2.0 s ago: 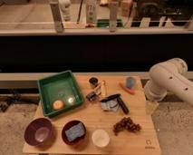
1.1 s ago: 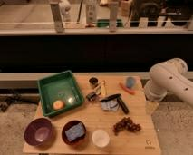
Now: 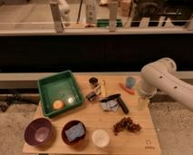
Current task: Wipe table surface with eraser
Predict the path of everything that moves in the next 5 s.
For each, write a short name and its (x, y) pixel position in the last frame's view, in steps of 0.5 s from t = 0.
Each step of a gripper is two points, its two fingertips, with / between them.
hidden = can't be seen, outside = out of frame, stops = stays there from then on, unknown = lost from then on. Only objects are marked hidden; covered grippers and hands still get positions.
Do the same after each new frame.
robot's right gripper: (140, 108)/(135, 87) (137, 106)/(131, 85) (135, 105)/(129, 85) (133, 103)/(127, 83) (133, 102)/(127, 82) (133, 100)/(126, 82) (132, 99)/(125, 81) (132, 98)/(124, 80) (132, 96)/(124, 79) (132, 94)/(123, 78) (134, 94)/(123, 79)

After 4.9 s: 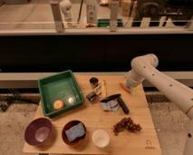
dark green cucumber: (123, 105) (123, 105) (123, 105) (124, 105) (126, 105) (128, 105) (130, 105) (131, 104) (131, 103) (131, 102) (131, 101)
robot's right gripper: (132, 93)/(122, 78) (137, 99)/(123, 86) (139, 107)/(122, 97) (137, 109)/(120, 101) (134, 109)/(119, 103) (128, 106)/(124, 104) (130, 106)/(126, 104) (131, 103)/(130, 102) (130, 101)/(129, 100) (131, 99)/(129, 99) (131, 99)/(130, 98)

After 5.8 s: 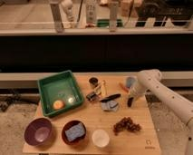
dark green cucumber: (131, 99) (131, 99) (129, 101) (126, 103) (129, 106) (137, 102) (132, 102) (125, 104) (131, 105) (136, 102) (129, 101)
robot's right gripper: (130, 98)/(129, 98) (130, 99)/(129, 98) (129, 100)/(128, 100) (125, 103)/(124, 103) (129, 106)/(127, 106) (139, 102)/(137, 102) (133, 99)/(132, 99) (124, 104)/(122, 104) (131, 105)/(130, 105) (138, 100)/(136, 100) (129, 100)/(128, 100)

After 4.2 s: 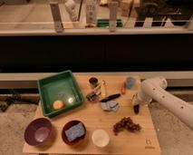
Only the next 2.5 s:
dark green cucumber: (136, 104) (137, 100) (125, 102) (125, 106) (134, 107) (136, 104)
robot's right gripper: (136, 104)/(135, 104) (137, 99)/(135, 99) (124, 102)/(123, 102) (124, 107)/(122, 107) (136, 108)/(135, 108) (138, 104)/(136, 104)

